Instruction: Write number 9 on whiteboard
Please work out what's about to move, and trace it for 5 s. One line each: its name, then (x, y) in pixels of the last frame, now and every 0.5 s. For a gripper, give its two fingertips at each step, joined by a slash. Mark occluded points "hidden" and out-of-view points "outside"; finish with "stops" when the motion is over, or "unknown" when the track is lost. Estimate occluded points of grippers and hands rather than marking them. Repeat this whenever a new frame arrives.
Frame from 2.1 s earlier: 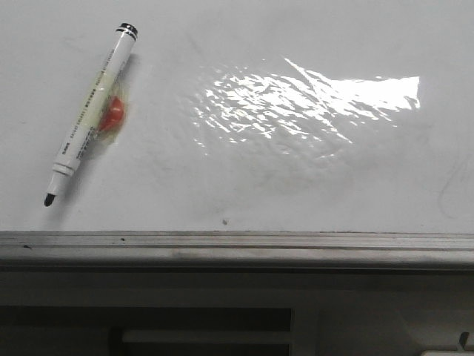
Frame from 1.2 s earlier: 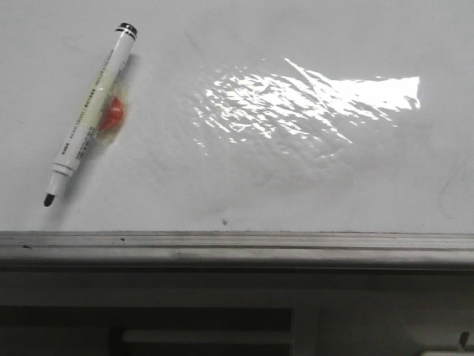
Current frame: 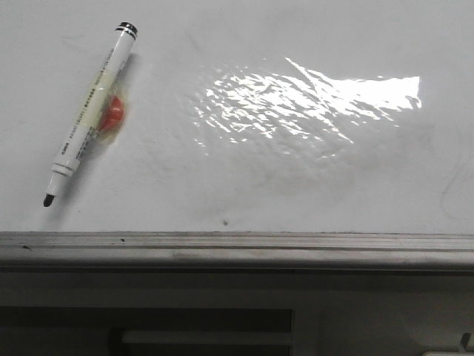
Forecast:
white marker with red magnet: (93, 113) (93, 113) (93, 113) (93, 113) (93, 113) (93, 113) (93, 113) (107, 106) (135, 95) (160, 101) (173, 110)
left gripper: outside outside outside outside outside outside (90, 163)/(50, 145) (104, 171)/(69, 149) (111, 170)/(84, 142) (125, 184)/(101, 143) (136, 195)/(113, 144)

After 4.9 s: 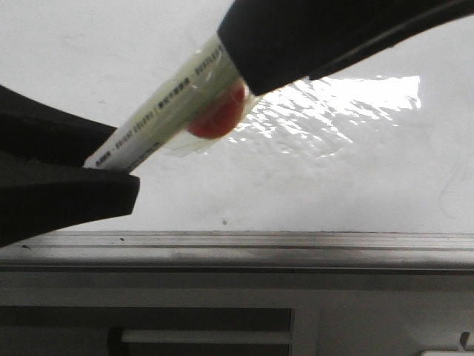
white marker with red magnet: (174, 110) (171, 115) (170, 125) (205, 99) (290, 28) (321, 0) (292, 4) (308, 0) (285, 111) (237, 133) (206, 146)
left gripper: (136, 195)/(113, 145) (135, 201)/(113, 150) (133, 217)/(116, 158) (133, 225)/(120, 156) outside outside outside outside outside outside (181, 214)/(161, 173)
right gripper: (237, 65)/(285, 61) (214, 75)/(255, 76) (216, 73)/(253, 74) (215, 74)/(252, 75) outside outside outside outside (298, 71)/(333, 78) (247, 91)/(289, 100) (210, 100)/(262, 113)

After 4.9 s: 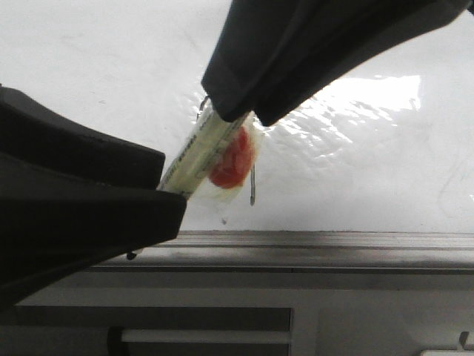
white marker with red magnet: (206, 148) (209, 137) (114, 64) (110, 99) (106, 134) (111, 146) stops
left gripper: (181, 217)/(161, 172) (179, 205)/(164, 176) (115, 108)/(96, 102) (116, 137)/(92, 130) (117, 166)/(88, 159) (124, 160)/(88, 172) (54, 60)/(32, 72) outside outside outside outside
right gripper: (215, 102)/(262, 113) (190, 90)/(261, 111) (148, 74)/(270, 102) (148, 69)/(270, 99) (148, 63)/(270, 96) (148, 62)/(270, 95) outside outside outside outside outside

